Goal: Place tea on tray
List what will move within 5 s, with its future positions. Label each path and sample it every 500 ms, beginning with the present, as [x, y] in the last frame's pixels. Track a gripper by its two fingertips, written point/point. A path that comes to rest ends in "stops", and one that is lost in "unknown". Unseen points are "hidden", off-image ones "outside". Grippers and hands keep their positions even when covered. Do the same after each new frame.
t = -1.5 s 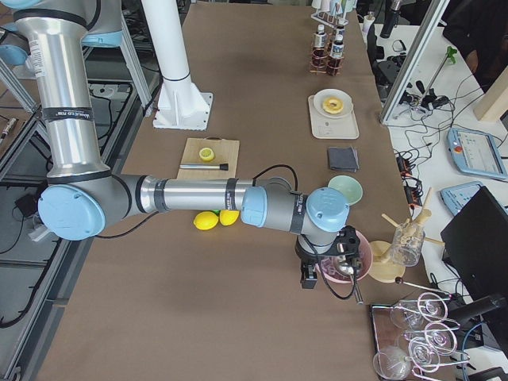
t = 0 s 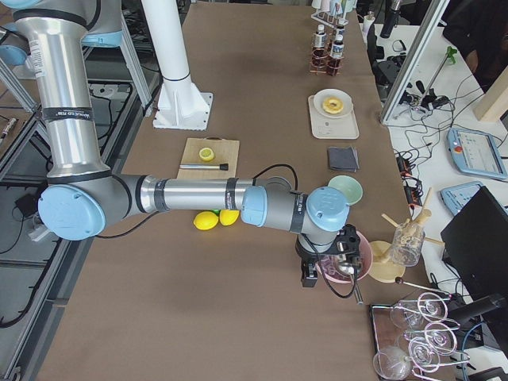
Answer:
robot's left gripper: outside outside outside outside outside outside outside outside outside [310, 1]/[306, 8] [315, 13]/[315, 20]

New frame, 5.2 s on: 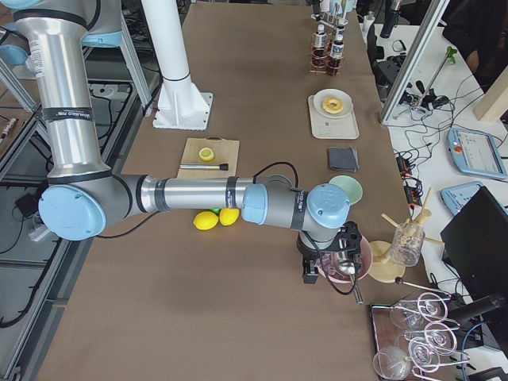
tea bottle with white cap: [319, 47] [319, 47] [319, 47] [319, 47] [319, 47] [319, 47] [319, 46] [321, 37] [322, 27] [315, 25] [306, 26]
robot's left gripper: [318, 15]/[317, 22] [320, 18]/[319, 26] [320, 20]/[320, 28] [321, 24]/[320, 32] [322, 26]/[321, 32] [321, 27]/[321, 32] [321, 28]/[321, 31] [324, 20]/[324, 23] [326, 9]/[326, 11] outside outside

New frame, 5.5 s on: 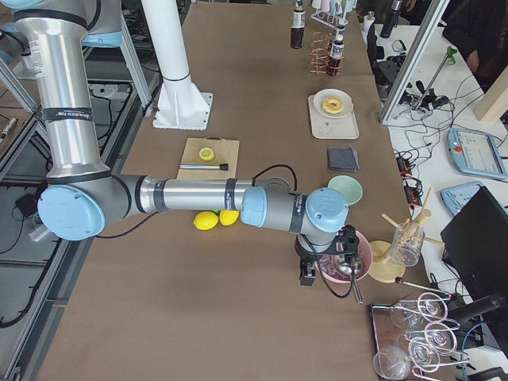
tea bottle with white cap: [298, 27] [292, 45] [286, 62] [278, 77] [272, 90] [269, 93] [266, 96] stops
robot's left gripper: [301, 4]/[301, 7] [295, 19]/[295, 22] [290, 41]/[290, 45] [282, 59]/[282, 63] [273, 69]/[273, 73] [271, 73]/[270, 77] [267, 77]/[267, 81] [267, 78]/[267, 82] [268, 77]/[267, 84] [270, 70]/[268, 82] [286, 58]/[284, 69]

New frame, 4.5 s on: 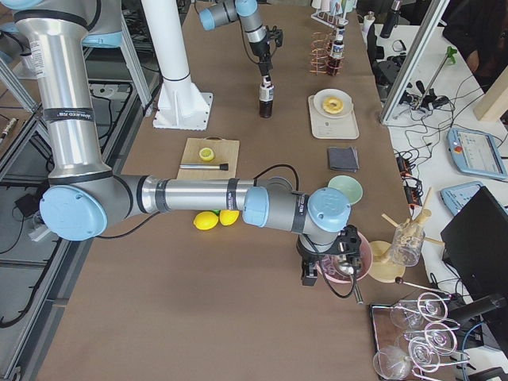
robot's left gripper: [270, 70]/[268, 81] [287, 56]/[285, 68] [297, 45]/[297, 55] [305, 35]/[306, 45] [302, 21]/[303, 31] [303, 2]/[303, 11] outside outside outside outside outside
robot's right gripper: [304, 247]/[305, 277] [305, 246]/[305, 276] [307, 241]/[308, 271] [315, 231]/[317, 260] [322, 218]/[325, 246] [321, 211]/[325, 237] [328, 171]/[332, 193] [321, 126]/[324, 145] [300, 94]/[301, 110] [282, 79]/[281, 93] [276, 75]/[275, 89]

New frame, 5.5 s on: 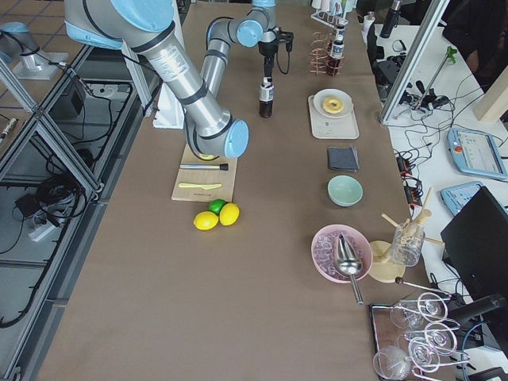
tea bottle with white cap: [266, 98] [266, 98] [266, 98] [266, 98] [266, 98] [266, 98] [268, 97] [281, 96] [300, 94] [317, 98] [331, 106]
robot's right gripper: [271, 69]/[270, 82] [269, 71]/[268, 83] [267, 75]/[267, 85] [266, 76]/[266, 86] [267, 78]/[266, 87] [266, 80]/[266, 87] [267, 81]/[267, 85] [277, 74]/[276, 79] [297, 72]/[296, 76] [328, 76]/[328, 81] [342, 88]/[343, 92]

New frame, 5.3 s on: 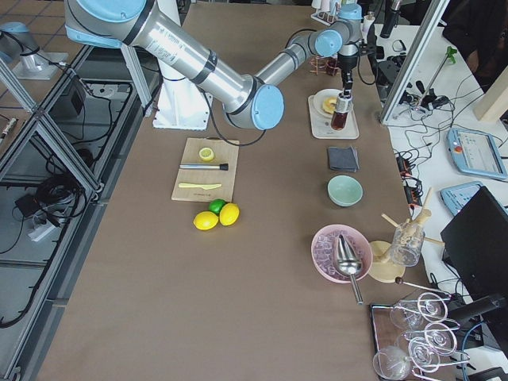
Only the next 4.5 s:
robot's right gripper: [344, 91]/[345, 96] [342, 96]/[343, 101] [341, 96]/[342, 101] [341, 86]/[344, 99] [333, 70]/[335, 83] [317, 90]/[319, 105] [312, 142]/[318, 157] [303, 190]/[309, 211] [297, 226]/[301, 252] [294, 240]/[299, 269]

